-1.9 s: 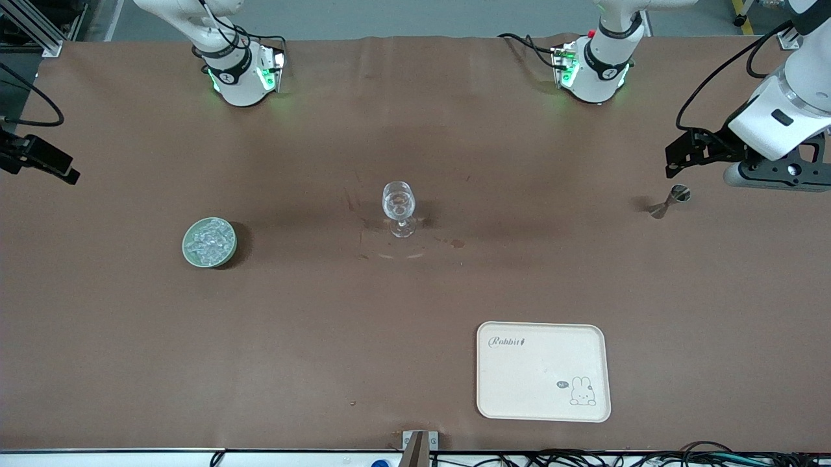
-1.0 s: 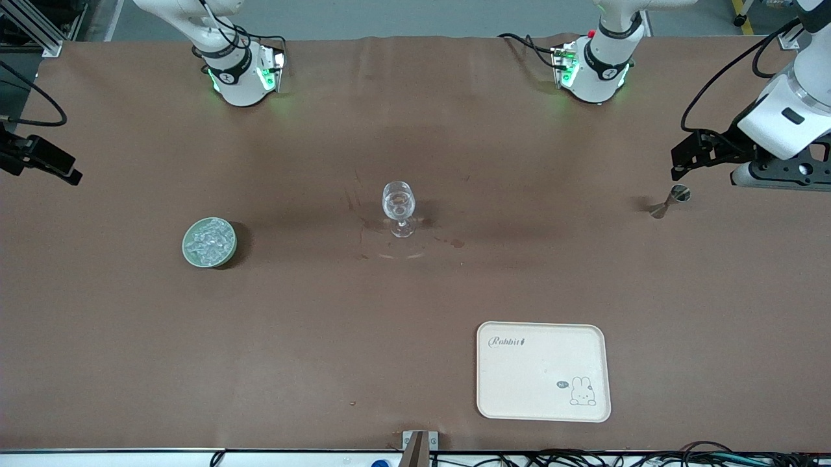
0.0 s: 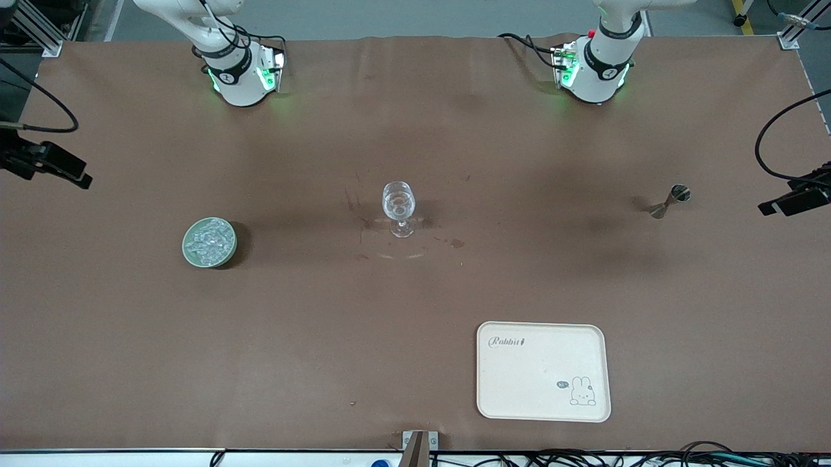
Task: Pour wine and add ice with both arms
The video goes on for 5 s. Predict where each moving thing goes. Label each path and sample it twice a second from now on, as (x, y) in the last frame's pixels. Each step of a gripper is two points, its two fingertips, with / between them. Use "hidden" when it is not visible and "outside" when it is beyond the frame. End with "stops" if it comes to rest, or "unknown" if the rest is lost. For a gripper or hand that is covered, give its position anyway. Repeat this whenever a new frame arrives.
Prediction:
robot's left gripper: (762, 211)/(788, 188) (754, 229)/(758, 194) (737, 230)/(733, 195) (709, 222)/(704, 192) (686, 219)/(679, 192) (671, 216)/(663, 193) (667, 214)/(659, 194) (667, 213)/(660, 195) (666, 211)/(660, 195) (667, 204)/(664, 198) (682, 206)/(679, 199)
robot's right gripper: (37, 177)/(89, 185) (110, 223)/(153, 229) (162, 243)/(199, 246) (181, 245)/(212, 247) (194, 245)/(217, 245) stops

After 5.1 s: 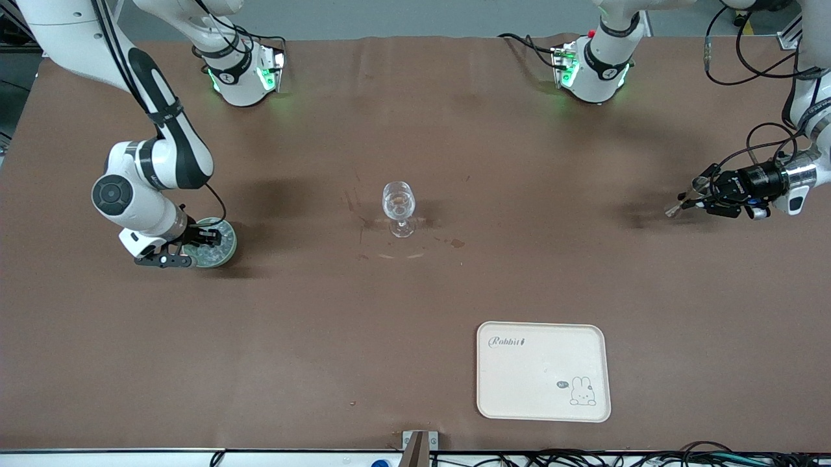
metal jigger: (687, 197) (668, 194) (622, 186) (541, 185) (486, 188) (453, 193) (427, 198) (418, 199) stops
robot's left gripper: (682, 206)/(679, 198) (664, 203)/(662, 195) (613, 195)/(613, 186) (528, 195)/(530, 187) (468, 198)/(470, 190) (436, 202)/(438, 195) (429, 211)/(432, 203) (423, 212)/(425, 205) stops
robot's right gripper: (197, 243)/(212, 244) (201, 243)/(211, 243) (199, 241)/(209, 242) (175, 245)/(186, 247) (114, 233)/(127, 235) (55, 205)/(70, 207) (43, 175)/(59, 176) (31, 177)/(47, 180) (36, 183)/(52, 185) stops

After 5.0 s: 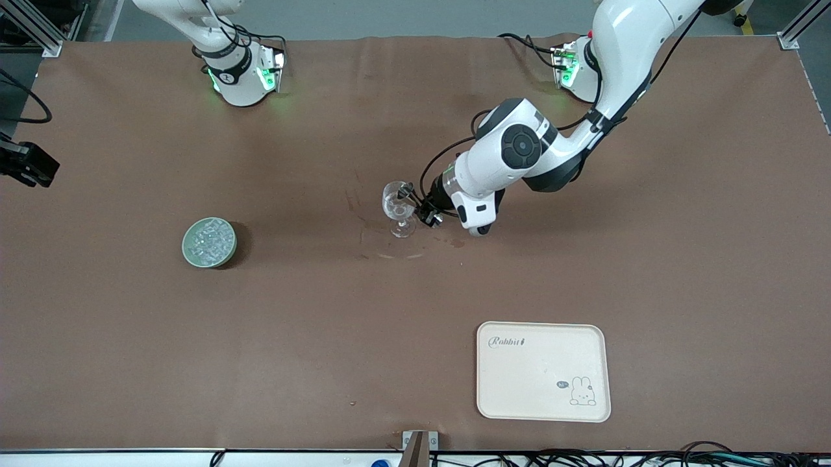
metal jigger: (417, 204) (419, 205) (421, 205) (423, 206) (435, 212) (448, 218) (472, 233) (523, 297) (536, 330) (540, 348) (548, 357)
robot's left gripper: (418, 212)/(421, 205) (420, 211)/(423, 204) (422, 211)/(426, 205) (422, 212)/(426, 205) (418, 207)/(421, 200) (427, 215)/(430, 207) (475, 247)/(476, 238) (523, 309)/(522, 299) (531, 340)/(529, 331) (536, 357)/(533, 349) (545, 367)/(541, 358)
robot's right gripper: (39, 182)/(55, 184) (39, 182)/(55, 184) (39, 182)/(55, 184) (39, 182)/(55, 184) (39, 182)/(55, 184) (56, 177)/(71, 179) (147, 184)/(162, 188) (261, 193)/(274, 197) (349, 194)/(362, 198) (375, 191)/(386, 195) (380, 195)/(392, 199)

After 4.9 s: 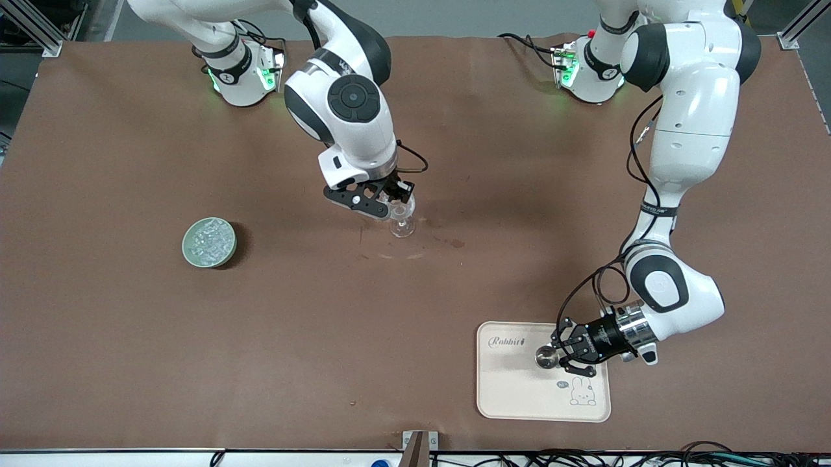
metal jigger: (547, 357) (558, 359) (562, 359) (569, 363) stops
robot's left gripper: (544, 365)/(540, 357) (555, 369)/(551, 361) (557, 368)/(553, 360) (576, 377)/(562, 350) (597, 371)/(581, 334) (622, 355)/(616, 318) (716, 361)/(702, 321) (708, 309)/(737, 285) (691, 223)/(742, 222) (662, 150)/(715, 153) (655, 160)/(709, 165)
robot's right gripper: (380, 194)/(391, 198) (384, 194)/(395, 198) (386, 194)/(397, 197) (382, 193)/(402, 200) (367, 194)/(405, 207) (229, 196)/(273, 215) (62, 200)/(113, 219) outside/(35, 193) outside/(52, 196) (11, 176)/(63, 189) (16, 178)/(65, 188)

